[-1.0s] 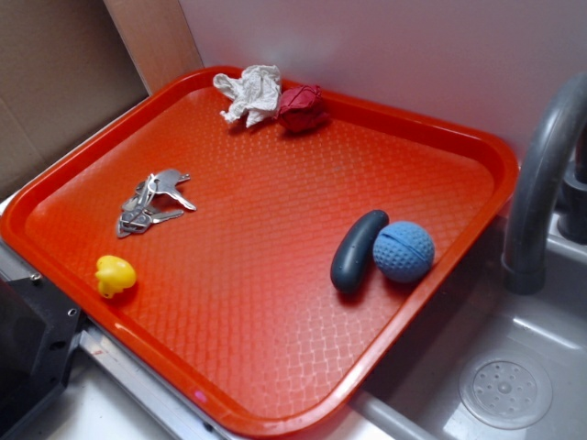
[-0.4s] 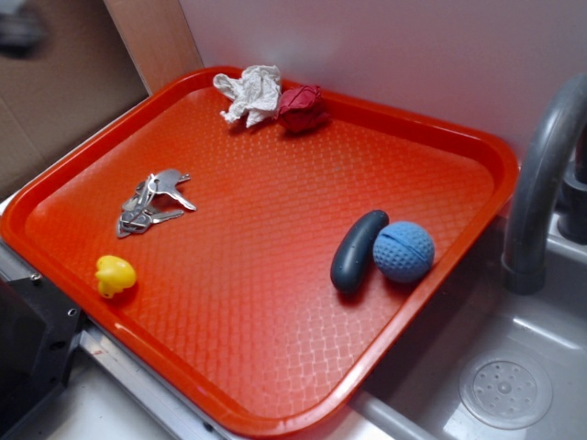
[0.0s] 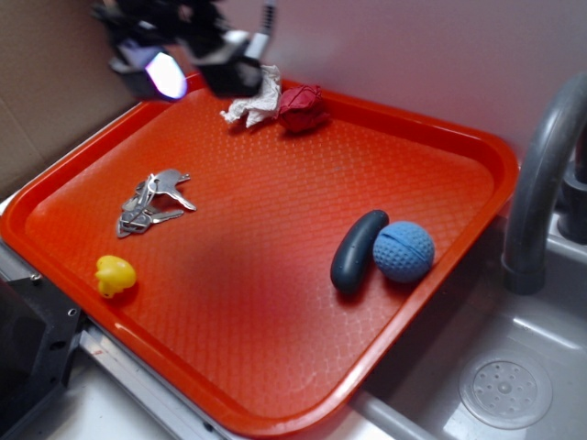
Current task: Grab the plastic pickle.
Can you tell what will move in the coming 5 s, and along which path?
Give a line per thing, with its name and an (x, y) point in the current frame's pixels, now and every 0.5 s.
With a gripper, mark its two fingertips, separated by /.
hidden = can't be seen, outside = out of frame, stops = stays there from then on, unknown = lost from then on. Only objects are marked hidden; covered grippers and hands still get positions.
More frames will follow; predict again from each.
dark green plastic pickle: (356, 250) (360, 246) (366, 238) (374, 241) (375, 241) (375, 241) (375, 241) (375, 241) (374, 241) (369, 242) (340, 245)
blue dimpled ball: (404, 251) (407, 246) (412, 238) (419, 235) (420, 235) (420, 235) (420, 235) (420, 235) (421, 235) (421, 235) (409, 235)
robot's right gripper: (177, 82)/(240, 76) (275, 194)/(339, 217) (293, 225)/(351, 259) (218, 117)/(271, 118) (219, 117)/(276, 117) (220, 117)/(277, 117) (305, 163)/(372, 173) (331, 192)/(394, 216) (346, 223)/(407, 258) (355, 220)/(417, 256) (329, 235)/(372, 259)

